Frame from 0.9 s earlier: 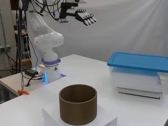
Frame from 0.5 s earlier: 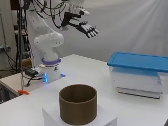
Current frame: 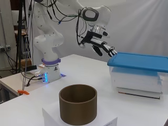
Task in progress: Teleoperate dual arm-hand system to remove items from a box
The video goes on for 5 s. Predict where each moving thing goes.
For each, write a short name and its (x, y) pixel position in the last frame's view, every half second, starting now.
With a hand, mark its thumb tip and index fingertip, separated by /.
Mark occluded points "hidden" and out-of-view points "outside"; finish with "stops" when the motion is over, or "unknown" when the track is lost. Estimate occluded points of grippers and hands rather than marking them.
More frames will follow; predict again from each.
blue plastic lid: (141, 62) (141, 62) (141, 62) (143, 61) (144, 60) (149, 53) (156, 41) (165, 57) hidden hidden hidden
five-fingered robot hand: (101, 55)/(112, 56) (106, 62)/(117, 60) (108, 58)/(116, 60) (110, 56)/(118, 57) (112, 54)/(119, 54) (123, 43)/(128, 41) (138, 24)/(141, 21) (140, 24)/(146, 22) (129, 27)/(152, 27) (137, 48)/(150, 58) (138, 62)/(147, 67)

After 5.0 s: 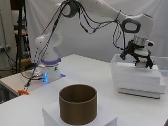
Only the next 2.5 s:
red and white snack packet: (141, 65) (136, 38) (90, 57) (72, 98) (73, 100) (74, 101)
five-fingered robot hand: (138, 62)/(147, 67) (133, 35)/(141, 38) (86, 48)/(93, 53) (65, 65)/(70, 71) (87, 37)/(92, 38) (104, 14)/(109, 12)

